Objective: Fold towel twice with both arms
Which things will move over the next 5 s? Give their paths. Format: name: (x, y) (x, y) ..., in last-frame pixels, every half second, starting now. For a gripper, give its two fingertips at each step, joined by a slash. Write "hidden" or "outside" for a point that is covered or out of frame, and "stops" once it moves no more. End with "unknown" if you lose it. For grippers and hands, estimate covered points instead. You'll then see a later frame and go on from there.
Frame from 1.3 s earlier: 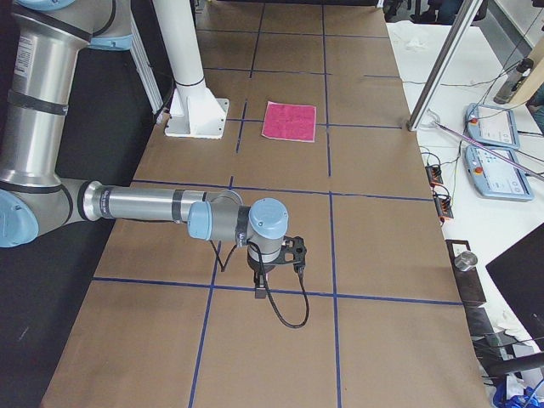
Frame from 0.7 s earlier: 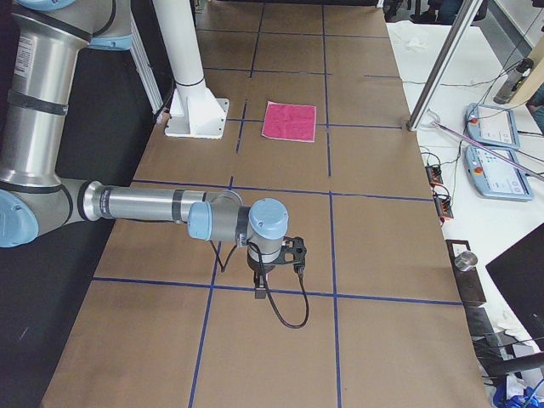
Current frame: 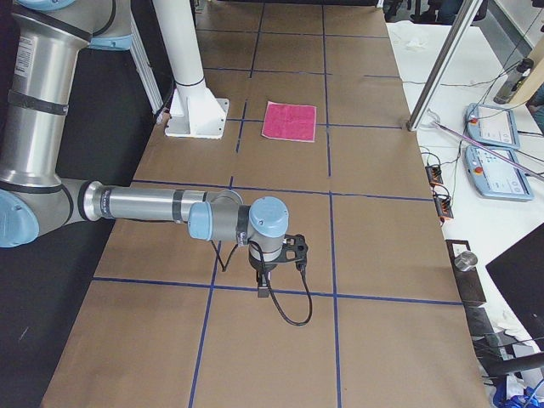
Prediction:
robot's right gripper: (261, 262)/(262, 291) (262, 259)/(264, 288) (267, 236)/(269, 264) (278, 190)/(275, 213) (278, 155)/(272, 174) (267, 130)/(259, 146) (264, 123)/(255, 136) (267, 125)/(257, 137) (267, 129)/(258, 139) (265, 132)/(260, 137) (263, 133)/(263, 133)

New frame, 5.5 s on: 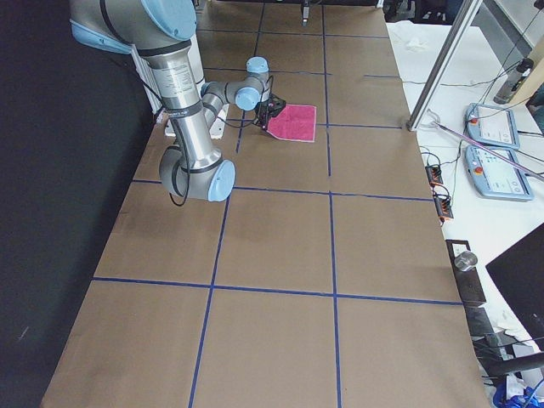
robot's left gripper: (302, 21)/(303, 27) (294, 45)/(298, 51) (281, 76)/(286, 83) (268, 93)/(273, 101) (268, 99)/(272, 106) (268, 101)/(271, 106) (268, 101)/(270, 106) (267, 103)/(268, 106) (267, 104)/(267, 104) (266, 101)/(266, 101) (265, 97)/(265, 97)

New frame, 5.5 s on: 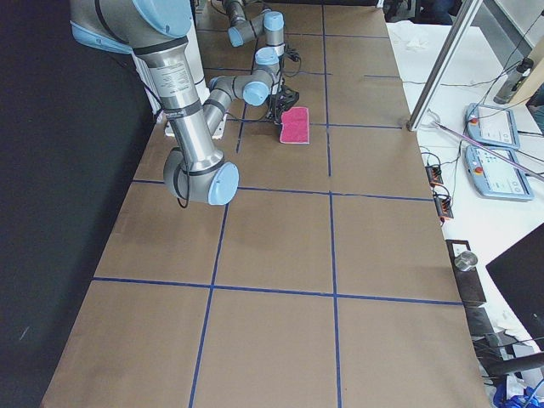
robot's left gripper: (276, 96)/(276, 96) (288, 99)/(288, 99) (296, 100)/(296, 100) (300, 100)/(300, 100) (302, 103)/(302, 103) (303, 101)/(306, 104) (300, 96)/(307, 101) (292, 100)/(299, 104) (285, 104)/(292, 109) (285, 107)/(288, 109) (287, 107)/(287, 107)
robot's right gripper: (279, 123)/(279, 123) (291, 125)/(291, 125) (297, 126)/(297, 127) (300, 130)/(300, 130) (301, 131)/(300, 131) (305, 126)/(298, 133) (305, 117)/(292, 129) stops

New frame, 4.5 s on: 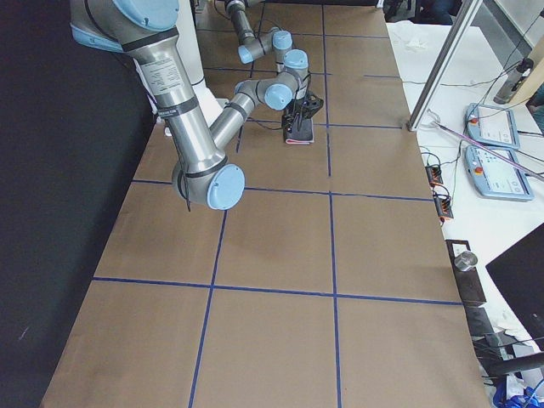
pink and grey towel: (298, 124) (298, 124) (299, 125) (299, 127) (299, 129) (301, 134) stops
robot's left gripper: (285, 107)/(288, 109) (287, 107)/(287, 107) (292, 104)/(292, 104) (297, 113)/(297, 113) (292, 126)/(292, 126) (294, 133)/(294, 133) (301, 138)/(301, 139) (304, 136)/(308, 140) (306, 119)/(313, 124) (306, 92)/(309, 97) (310, 58)/(310, 63)
robot's right gripper: (303, 120)/(290, 132) (303, 120)/(290, 132) (305, 121)/(291, 134) (307, 128)/(293, 141) (310, 131)/(295, 145) (309, 132)/(294, 146) (307, 133)/(291, 147) (304, 136)/(288, 150) (301, 139)/(286, 153) (299, 152)/(288, 170) (297, 174)/(291, 195)

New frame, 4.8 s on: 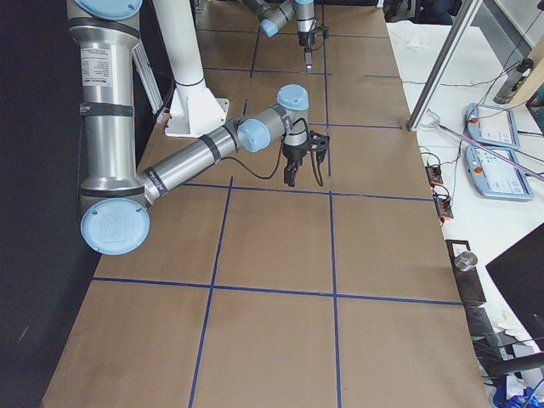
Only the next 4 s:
robot's left gripper: (308, 70)/(308, 75) (312, 32)/(309, 39) (311, 1)/(305, 9) outside outside stops
robot's right gripper: (298, 166)/(291, 186) (291, 193)/(289, 215) (285, 227)/(286, 253) (282, 242)/(283, 270) (274, 246)/(275, 274) (271, 249)/(272, 277) stops

